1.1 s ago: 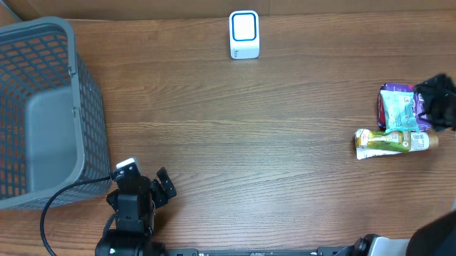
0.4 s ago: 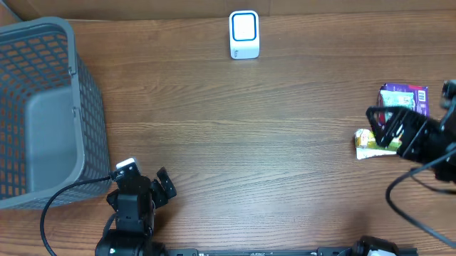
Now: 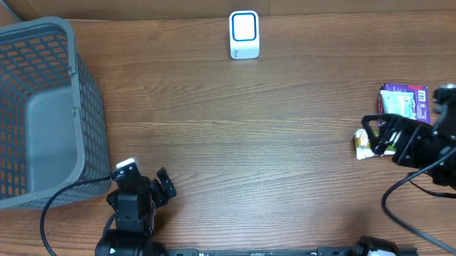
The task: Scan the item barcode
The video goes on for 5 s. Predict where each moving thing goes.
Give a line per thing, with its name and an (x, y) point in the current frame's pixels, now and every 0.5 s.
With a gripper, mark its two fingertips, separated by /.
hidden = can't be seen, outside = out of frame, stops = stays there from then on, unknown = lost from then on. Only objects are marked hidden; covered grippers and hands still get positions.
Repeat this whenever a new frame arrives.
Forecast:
robot's left gripper: (127, 187)/(161, 172) (127, 187)/(161, 171) (127, 187)/(161, 171) (127, 187)/(161, 172) (127, 187)/(161, 172) (127, 187)/(161, 172) (126, 185)/(159, 169) (119, 143)/(159, 140) (133, 149)/(172, 151) stops
robot's right gripper: (361, 121)/(400, 126) (348, 116)/(396, 99) (338, 140)/(382, 128) (329, 148)/(368, 139) stops

